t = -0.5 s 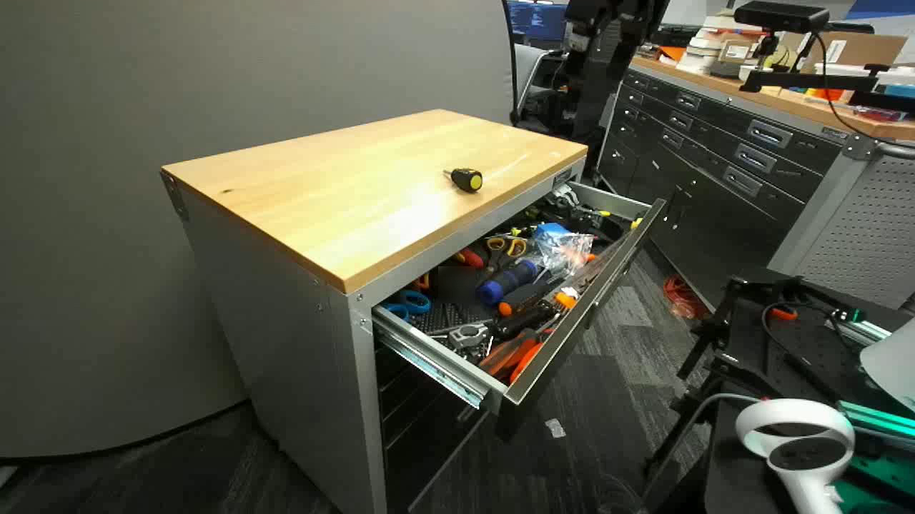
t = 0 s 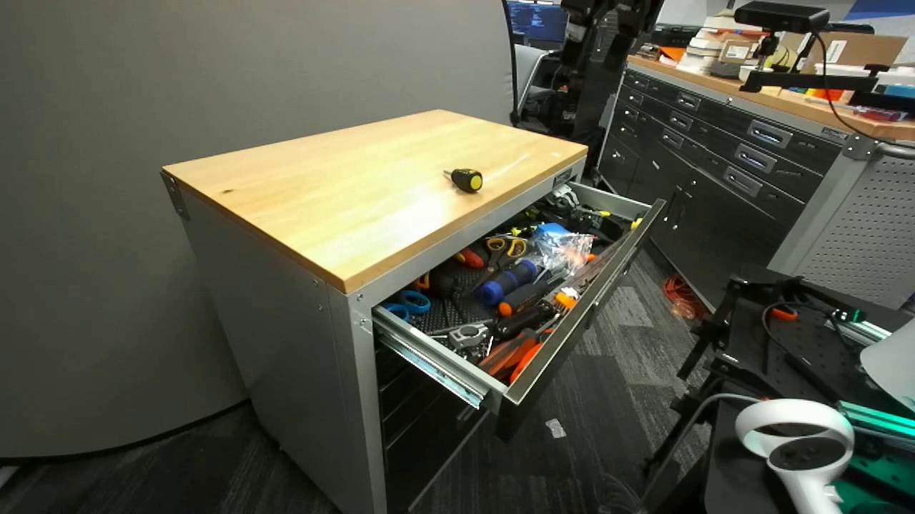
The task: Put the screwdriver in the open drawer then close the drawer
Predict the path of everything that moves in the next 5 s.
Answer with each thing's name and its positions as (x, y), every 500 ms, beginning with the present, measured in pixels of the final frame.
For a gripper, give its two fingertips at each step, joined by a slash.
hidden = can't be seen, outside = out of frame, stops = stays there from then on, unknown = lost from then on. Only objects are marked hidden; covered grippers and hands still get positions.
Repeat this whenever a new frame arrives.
stubby black and yellow screwdriver: (465, 180) (465, 180) (465, 180) (466, 180) (480, 185) (524, 217) (563, 256) (565, 258) hidden hidden hidden
black metal tool drawer: (520, 290) (520, 290) (520, 290) (520, 290) (520, 290) (520, 290) (520, 290) (520, 290) (507, 287) (482, 281) (468, 278)
gripper: (607, 70)/(568, 68) (535, 96)/(488, 106) (474, 143)/(430, 157) (486, 172)/(453, 183) (475, 187)/(459, 190) (531, 204)/(512, 210) (658, 251)/(604, 272) (712, 297)/(659, 315) (624, 298)/(610, 301) (549, 272)/(548, 272) (511, 261)/(510, 261)

